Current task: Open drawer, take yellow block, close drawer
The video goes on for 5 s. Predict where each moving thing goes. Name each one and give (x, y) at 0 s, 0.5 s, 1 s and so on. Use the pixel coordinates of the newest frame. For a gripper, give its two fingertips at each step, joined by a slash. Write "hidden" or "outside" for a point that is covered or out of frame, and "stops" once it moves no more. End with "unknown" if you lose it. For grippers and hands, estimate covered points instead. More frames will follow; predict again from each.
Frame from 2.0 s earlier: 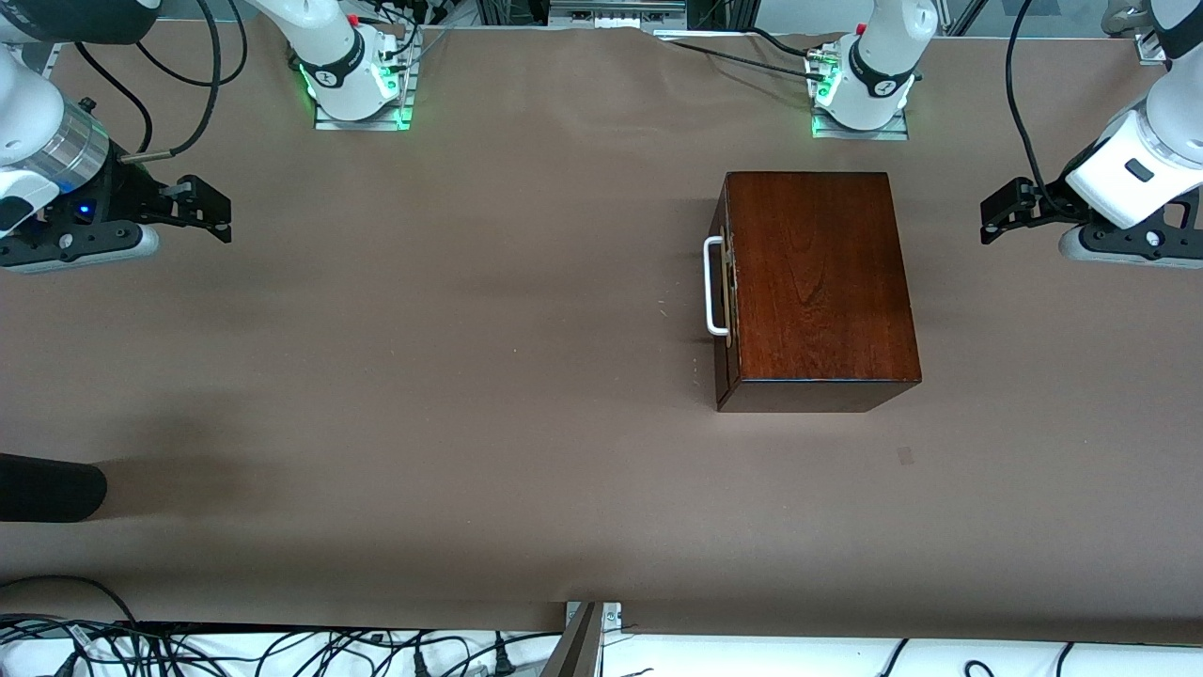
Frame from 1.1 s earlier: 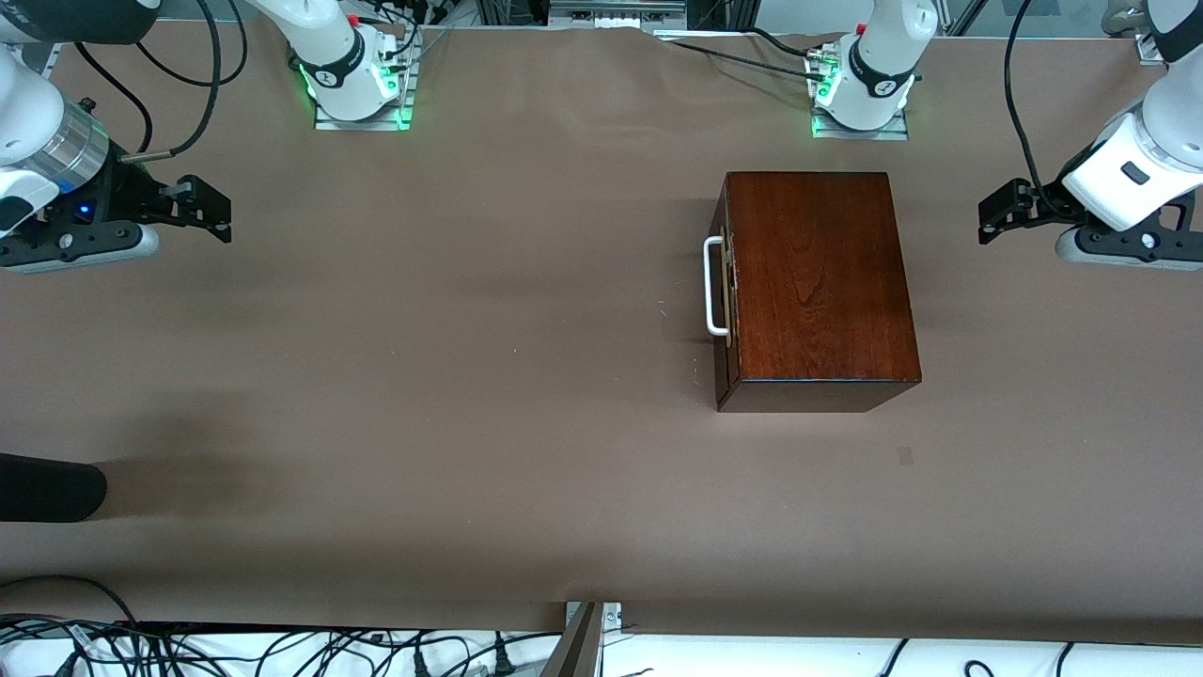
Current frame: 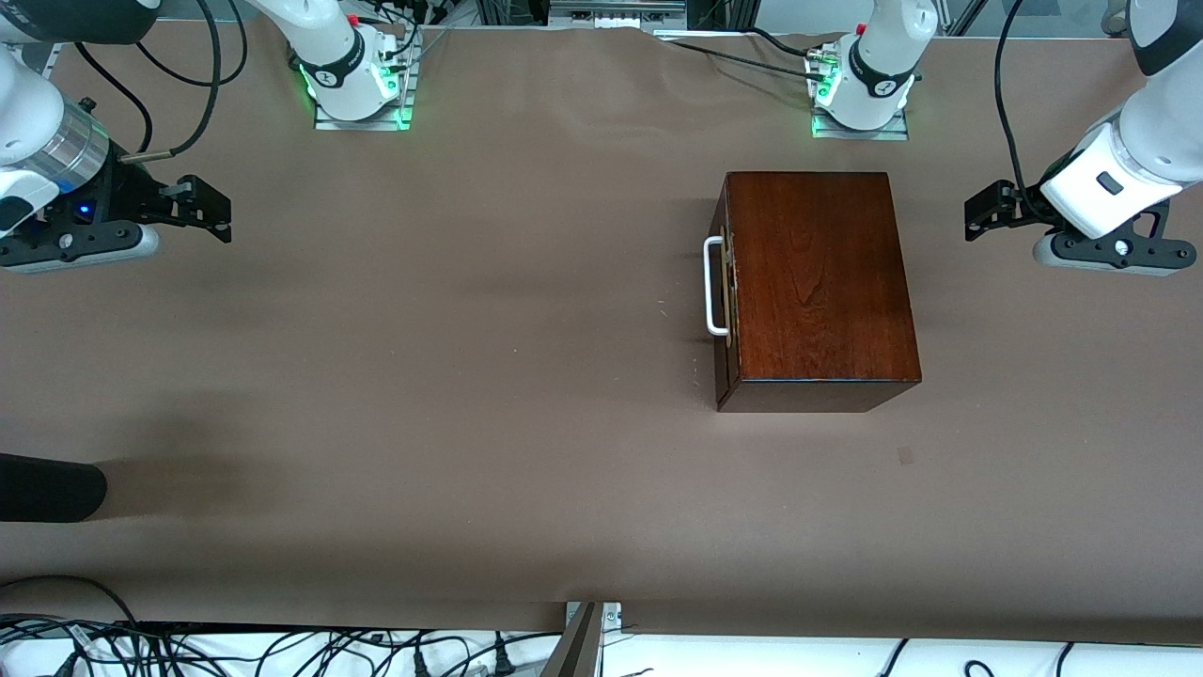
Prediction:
wooden drawer with white handle: (803, 288) (803, 288) (803, 288) (803, 288) (803, 288) (803, 288) (803, 288) (802, 288) (792, 288) (781, 288) (763, 288)
robot's left gripper: (970, 232)/(1044, 239) (963, 231)/(1037, 239) (888, 223)/(960, 239) (776, 256)/(843, 265) (682, 260)/(743, 267) (669, 269)/(723, 273) (667, 277)/(720, 280) (664, 281)/(716, 284) (661, 283)/(712, 286) (640, 290)/(691, 292) (603, 284)/(654, 286)

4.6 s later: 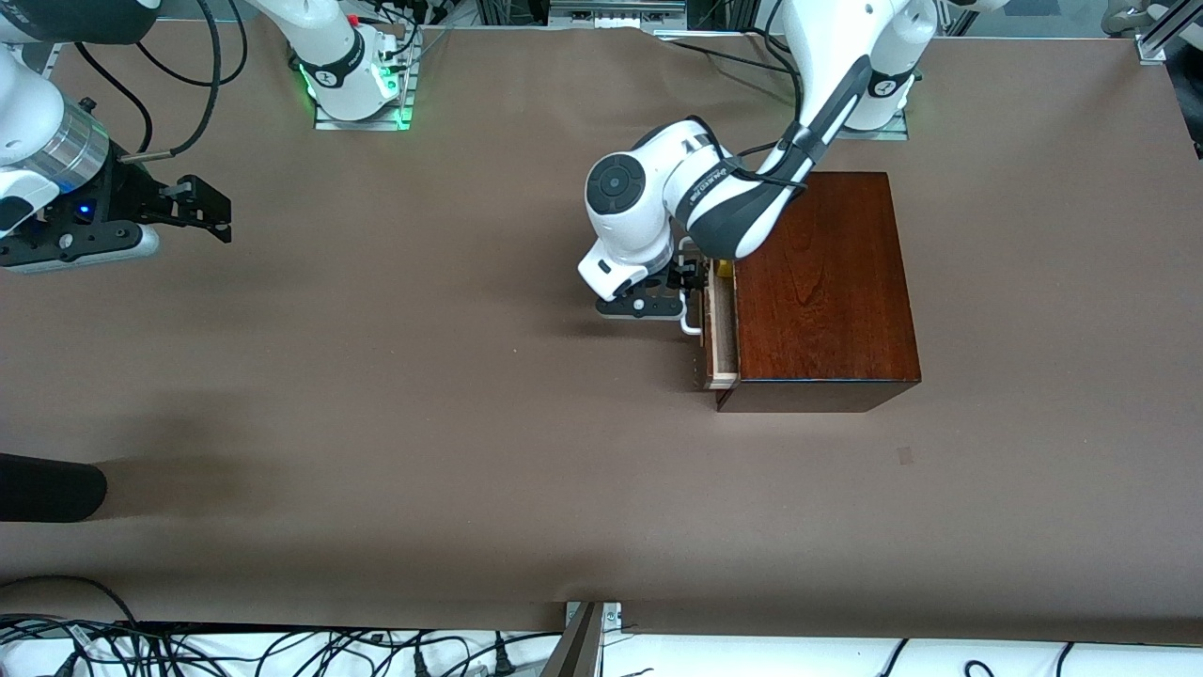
wooden drawer with white handle: (778, 288) (758, 288) (739, 288) stops
yellow block: (733, 258) (714, 257) (695, 256) (690, 256) hidden hidden (690, 256) stops
robot's left gripper: (632, 289)/(684, 290) (595, 282)/(647, 284) (589, 280)/(641, 283) (583, 278)/(637, 280) (653, 264)/(715, 266) (810, 258)/(886, 263) (920, 248)/(997, 258) (988, 249)/(1063, 252) (1000, 241)/(1077, 247) (1017, 242)/(1093, 248) (1007, 238)/(1083, 245)
robot's right gripper: (148, 248)/(225, 237) (148, 248)/(225, 237) (148, 248)/(225, 237) (148, 248)/(225, 237) (148, 248)/(225, 237) (183, 246)/(259, 230) (243, 239)/(316, 216) (289, 249)/(356, 223) (459, 209)/(508, 165) (609, 201)/(638, 152) (672, 224)/(681, 175)

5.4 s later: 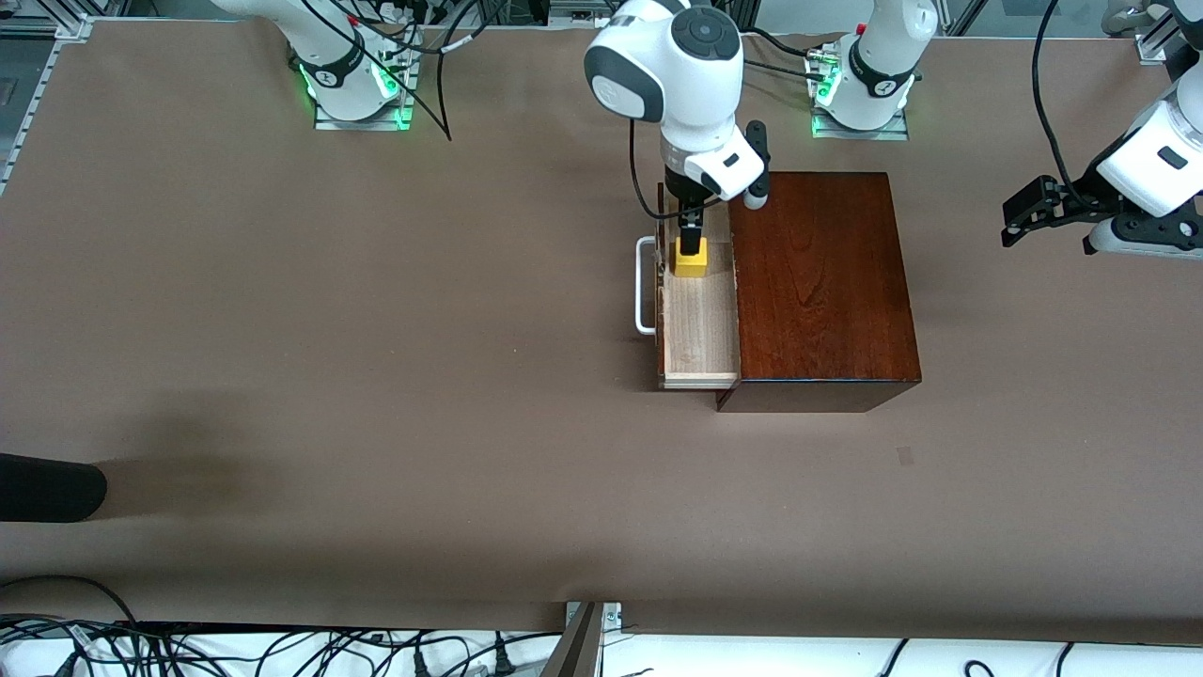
yellow block: (690, 256) (690, 256) (690, 256) (690, 256) (682, 257) (647, 265) (576, 284) (476, 312) (375, 340) (331, 350) (337, 342)
robot's left gripper: (1007, 239)/(1082, 246) (1007, 238)/(1082, 245) (1007, 236)/(1083, 244) (1007, 237)/(1083, 244) (1008, 238)/(1083, 245) (1007, 238)/(1083, 245) (1007, 237)/(1083, 245) (929, 205)/(1000, 224) (749, 166)/(789, 222) (644, 267)/(655, 325) (616, 259)/(614, 313)
robot's right gripper: (689, 252)/(689, 204) (690, 265)/(688, 219) (691, 272)/(690, 227) (691, 271)/(690, 239) (691, 269)/(690, 243) (669, 260)/(673, 230) (562, 310)/(580, 277) (400, 361)/(431, 332) (318, 356)/(352, 336) (314, 355)/(345, 343) (330, 339)/(359, 333)

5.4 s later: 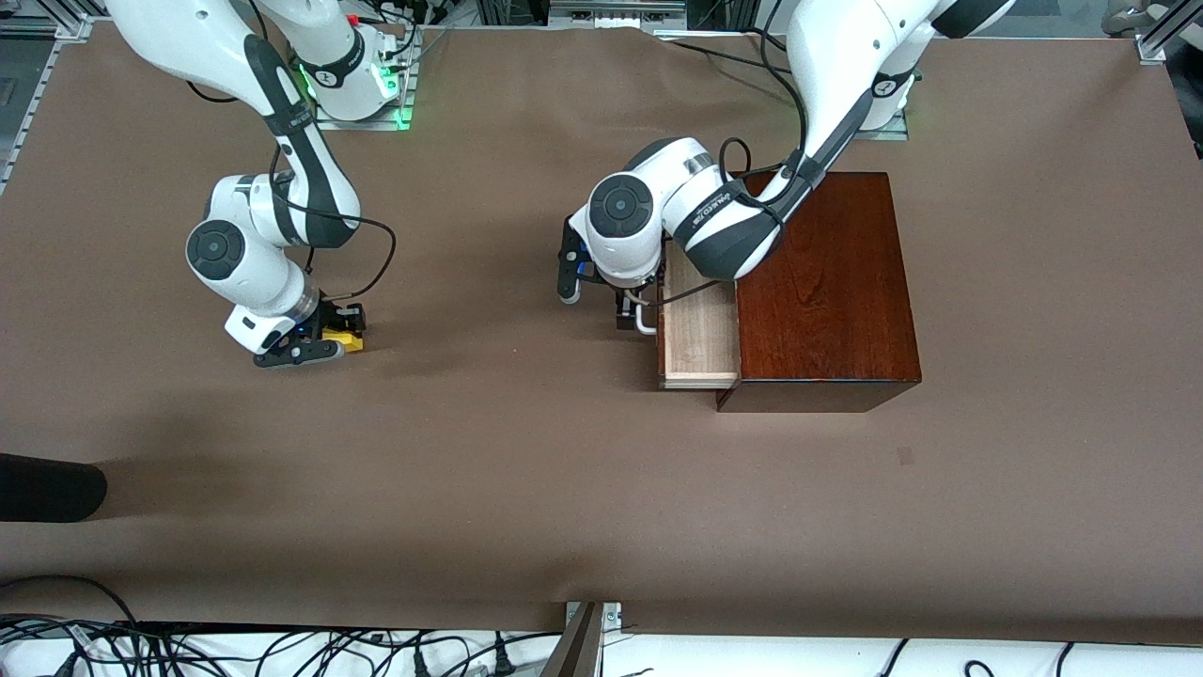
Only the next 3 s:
wooden drawer with white handle: (733, 288) (775, 288) (800, 288) stops
robot's left gripper: (630, 265)/(626, 315) (684, 259)/(683, 311) (703, 262)/(705, 315) (753, 247)/(782, 302) (918, 219)/(978, 268) (995, 224)/(1066, 259) (1009, 229)/(1084, 237)
robot's right gripper: (327, 337)/(355, 333) (328, 340)/(356, 336) (293, 352)/(345, 345) (235, 326)/(297, 313) (199, 276)/(267, 259) (171, 256)/(243, 240) (164, 255)/(237, 239)

